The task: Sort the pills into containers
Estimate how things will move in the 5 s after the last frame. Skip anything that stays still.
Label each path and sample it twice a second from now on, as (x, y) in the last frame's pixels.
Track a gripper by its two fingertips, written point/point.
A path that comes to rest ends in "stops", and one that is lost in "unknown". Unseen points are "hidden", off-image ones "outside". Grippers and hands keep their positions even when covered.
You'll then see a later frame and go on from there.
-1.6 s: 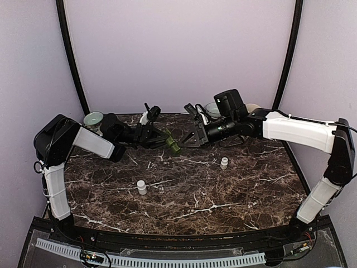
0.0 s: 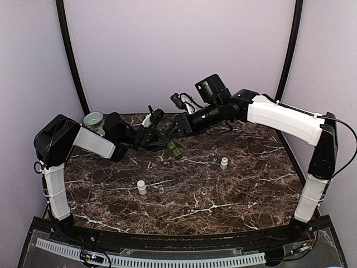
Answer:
green pill organizer: (173, 149) (173, 149) (173, 148) (174, 148) (174, 149) (176, 151) (178, 156) (179, 166) (179, 175) (177, 178) (178, 180)
robot's left gripper: (172, 145)/(168, 142) (172, 145)/(169, 142) (172, 144)/(168, 141) (172, 144)/(168, 140) (172, 145)/(168, 141) (173, 146)/(166, 140) (170, 156)/(169, 149) (166, 160)/(169, 155) (155, 155)/(163, 154) (134, 154)/(146, 153) (121, 157)/(134, 154)
robot's right gripper: (166, 135)/(174, 135) (167, 136)/(172, 136) (171, 134)/(175, 134) (174, 133)/(177, 133) (176, 135)/(177, 135) (177, 136)/(178, 136) (182, 139)/(182, 139) (183, 150)/(183, 150) (182, 159)/(182, 159) (180, 165)/(181, 165) (180, 166)/(184, 167)

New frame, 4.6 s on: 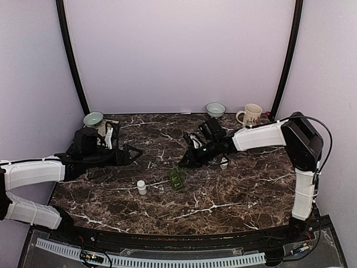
robot's left gripper: (129, 154)/(142, 152) (120, 157)/(133, 153) (119, 154)/(131, 150) (113, 140)/(132, 144) (112, 150)/(122, 150) (103, 163)/(118, 161) (99, 171)/(114, 167) (100, 174)/(114, 170) stops
robot's right gripper: (180, 165)/(181, 165) (180, 166)/(185, 167) (182, 163)/(189, 163) (188, 129)/(201, 125) (164, 120)/(181, 113) (135, 154)/(149, 143) (133, 178)/(147, 167) (135, 184)/(148, 174) (136, 186)/(147, 178) (137, 187)/(145, 181) (138, 188)/(145, 183)

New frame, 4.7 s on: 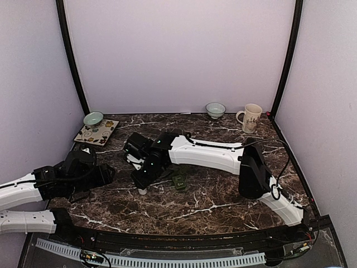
white pill bottle: (142, 188) (141, 188) (153, 169) (163, 162) (170, 157) (172, 155) (174, 156) (174, 156) (175, 153) (175, 151) (175, 149)
white bottle cap: hidden hidden (161, 155) (168, 155) (176, 151) (178, 149) (179, 151) (180, 151) (181, 148) (180, 146) (181, 144)
robot's left gripper: (100, 175)/(114, 170) (100, 177)/(115, 173) (106, 177)/(122, 171) (134, 166)/(148, 164) (153, 158)/(159, 158) (167, 153)/(170, 153) (171, 156)/(171, 155) (173, 155)/(172, 154) stops
robot's right gripper: (137, 187)/(145, 181) (138, 187)/(143, 183) (148, 181)/(153, 178) (163, 153)/(168, 152) (174, 149)/(179, 150) (174, 147)/(178, 149) (176, 149)/(179, 151) (178, 148)/(181, 151) (178, 146)/(181, 149) stops

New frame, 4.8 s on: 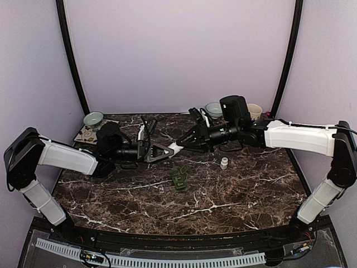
white pill bottle: (175, 150) (177, 148) (179, 146) (181, 145) (182, 141) (183, 137) (182, 132) (179, 127) (176, 139) (171, 150) (169, 157)
white bottle cap: (180, 145) (183, 143) (186, 140) (189, 138) (191, 135) (192, 131) (193, 129) (196, 127) stops
robot's left gripper: (174, 154)/(173, 153) (176, 154)/(175, 152) (180, 151)/(177, 147) (182, 151)/(179, 146) (183, 148)/(179, 142) (183, 144)/(179, 139) (182, 138)/(178, 133) (180, 132)/(175, 127) (175, 147)/(171, 143) (170, 157)/(167, 153) (167, 162)/(165, 158)
robot's right gripper: (178, 143)/(180, 146) (180, 144)/(182, 146) (185, 142)/(187, 142) (190, 143)/(190, 140) (191, 139)/(191, 137) (192, 135)/(191, 133) (194, 130)/(194, 130) (195, 129)/(195, 129) (196, 129)/(196, 129) stops

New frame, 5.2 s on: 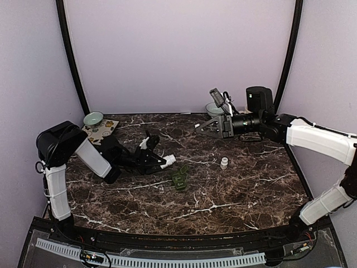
white pill bottle: (167, 161) (167, 167) (167, 168) (166, 169) (166, 169) (166, 169) (166, 169) (166, 169) (167, 170) (168, 173) (167, 174)
robot's left gripper: (167, 167)/(165, 163) (166, 173)/(165, 169) (165, 173)/(164, 168) (165, 174)/(164, 169) (166, 174)/(165, 169) (164, 174)/(164, 170) (165, 174)/(164, 169) (165, 174)/(165, 170) (166, 174)/(166, 170) (166, 178)/(167, 175) (166, 177)/(167, 174)

